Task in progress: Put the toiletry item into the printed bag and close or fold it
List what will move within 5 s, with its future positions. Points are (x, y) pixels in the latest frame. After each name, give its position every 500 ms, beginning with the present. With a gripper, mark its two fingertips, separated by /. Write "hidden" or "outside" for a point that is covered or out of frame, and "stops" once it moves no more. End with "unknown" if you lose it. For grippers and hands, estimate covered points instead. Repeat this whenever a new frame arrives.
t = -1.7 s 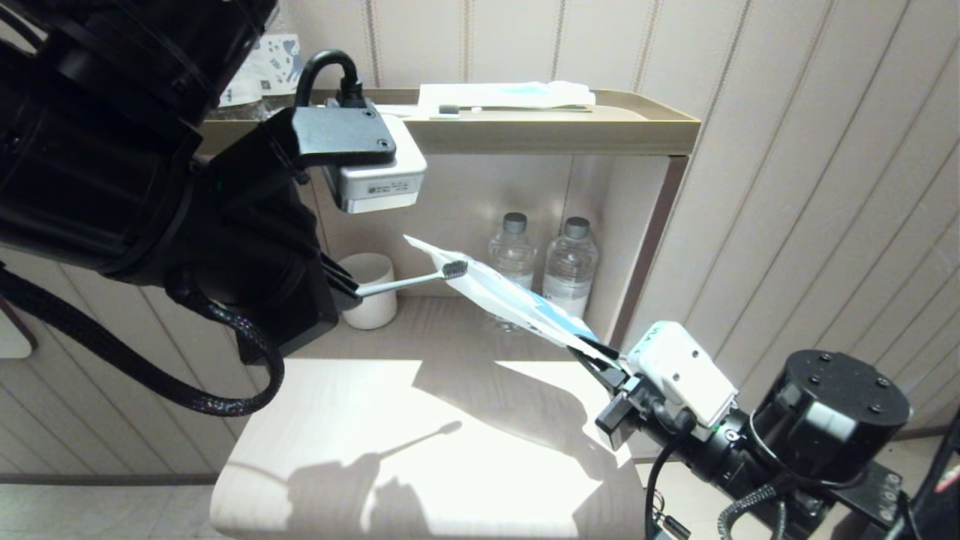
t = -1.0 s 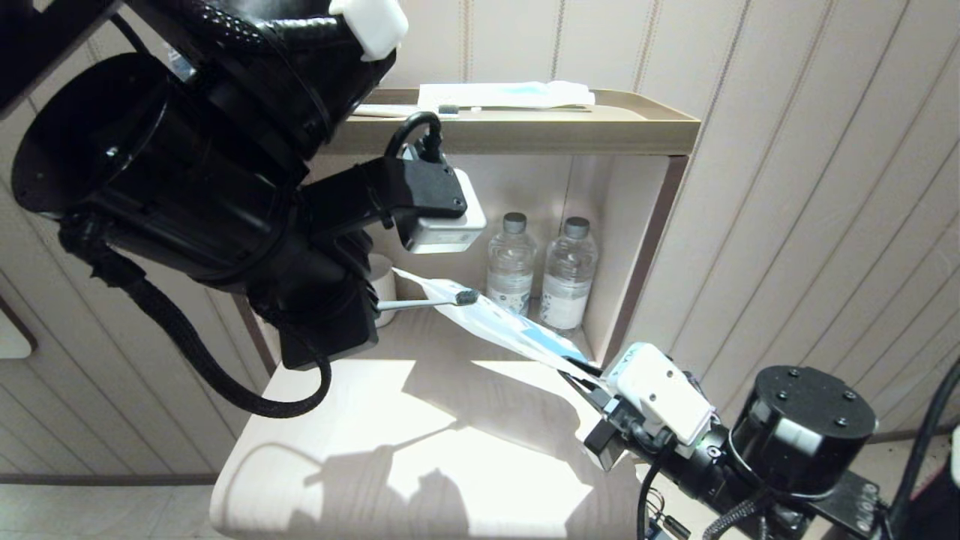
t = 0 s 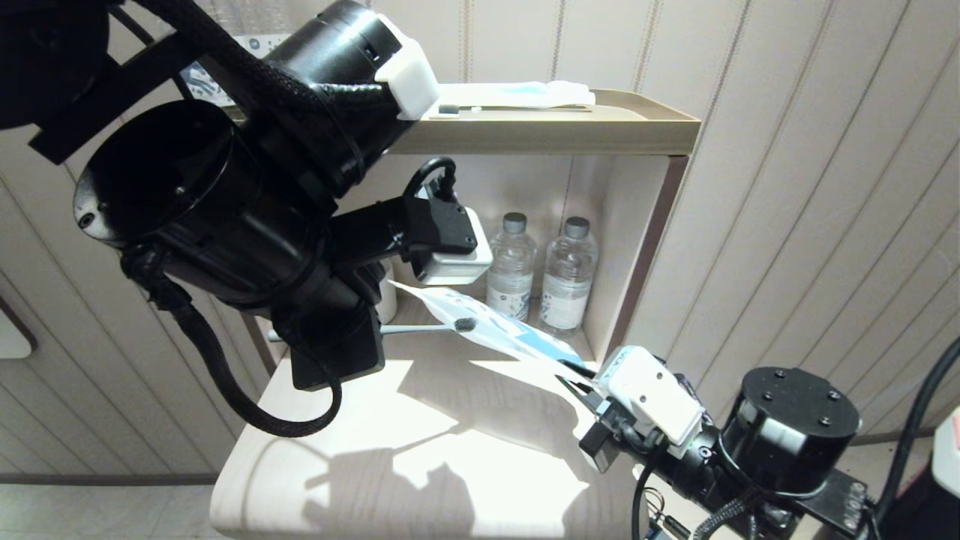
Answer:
toothbrush with dark bristles: (372, 330) (381, 335) (377, 356) (370, 382) (368, 402) (394, 393) (410, 388) (417, 380) (422, 376) (422, 378) (427, 371)
white pouch with blue leaf print: (492, 328) (493, 336) (482, 356) (467, 379) (455, 397) (462, 385) (454, 382) (450, 377) (449, 370) stops
robot's left gripper: (374, 322)/(374, 324) (383, 327)/(383, 330) (365, 349)/(366, 352) (338, 386)/(338, 389) (360, 392)/(360, 395) (398, 383)/(398, 385) (413, 379)/(413, 382) (418, 357)/(423, 390) (413, 309)/(430, 383) (357, 250)/(383, 340) (282, 277)/(312, 373)
robot's right gripper: (556, 368)/(558, 366) (556, 374)/(558, 371) (546, 398)/(548, 395) (524, 429)/(526, 426) (521, 421)/(523, 418) (516, 405)/(518, 401) (515, 396)/(517, 393) (513, 403)/(515, 399) (514, 402)/(516, 399) (518, 391)/(520, 388) (517, 376)/(519, 373)

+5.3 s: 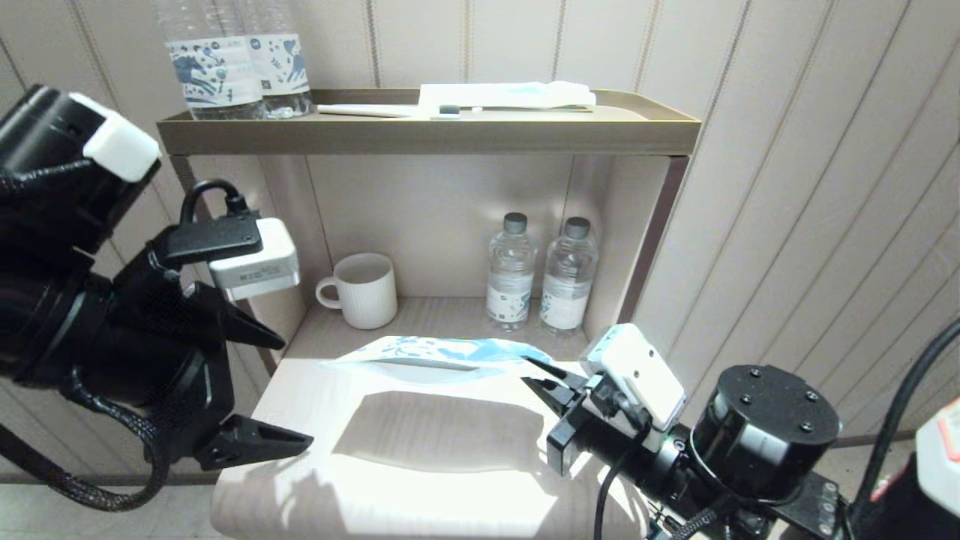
white pouch with blue leaf print: (447, 361) (445, 355) (461, 370) (469, 360) (471, 400) (499, 438) (485, 467) (429, 482) (366, 483) (299, 459) (294, 447)
robot's left gripper: (277, 341)/(308, 437) (302, 335)/(346, 412) (307, 330)/(346, 400) (312, 330)/(346, 392) (322, 320)/(352, 382) (323, 301)/(340, 332) (337, 306)/(337, 307) (373, 334)/(373, 335) (377, 341)/(377, 342) (374, 337)/(374, 338) (370, 328)/(381, 357)
robot's right gripper: (517, 365)/(520, 362) (524, 369)/(526, 367) (532, 385)/(534, 383) (538, 375)/(540, 374) (550, 413)/(552, 412) (594, 436)/(595, 433) (584, 455)/(585, 453) (526, 458)/(527, 454) (467, 458)/(469, 454) (398, 436)/(400, 433) (388, 430)/(391, 427)

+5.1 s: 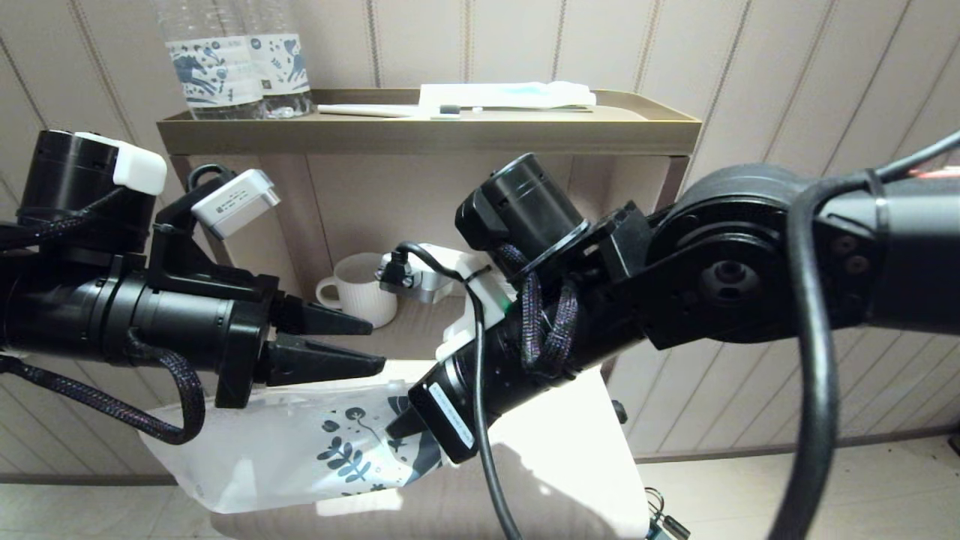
white pouch with blue leaf print: (294, 445) (291, 440) (288, 435) (287, 430) (324, 430) (361, 430) (421, 428) (497, 428) (535, 433) (541, 427) (517, 407)
robot's left gripper: (370, 328)/(383, 360) (378, 338)/(392, 389) (384, 336)/(399, 392) (391, 357)/(392, 360) (392, 361)/(393, 364) (391, 363)/(392, 366) (391, 364)/(392, 367) (392, 366)/(392, 368) (394, 367)/(395, 370) (395, 369)/(396, 371) (390, 352)/(390, 354)
robot's right gripper: (387, 429)/(389, 426) (379, 421)/(382, 418) (377, 417)/(379, 414) (376, 416)/(379, 414) (385, 423)/(387, 420) (425, 429)/(427, 427) (511, 415)/(513, 413) (612, 426)/(613, 423) (633, 430)/(634, 427) (648, 435)/(648, 433) (591, 389)/(592, 388)

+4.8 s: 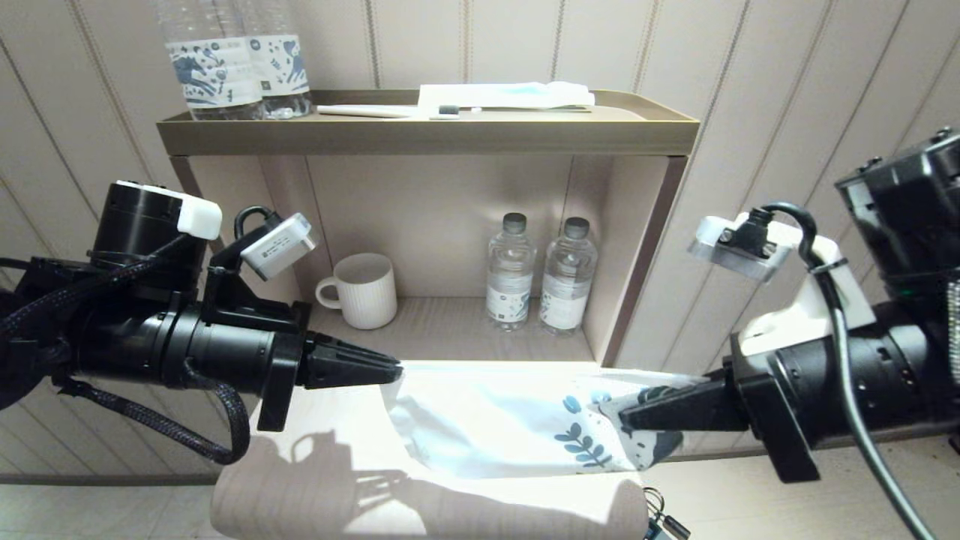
white pouch with blue leaf print: (537, 420) (488, 388) (478, 383) (473, 367) (463, 390) stops
robot's left gripper: (395, 363)/(396, 366) (381, 339)/(384, 344) (363, 317)/(378, 342) (298, 283)/(318, 326) (245, 312)/(273, 374) (216, 341)/(239, 382) (51, 463)/(52, 465) outside outside outside outside
robot's right gripper: (623, 412)/(624, 410) (558, 382)/(559, 380) (546, 386)/(547, 385) (534, 364)/(535, 363) (505, 354)/(537, 338) (556, 338)/(560, 336) (733, 372)/(735, 370) outside outside outside outside

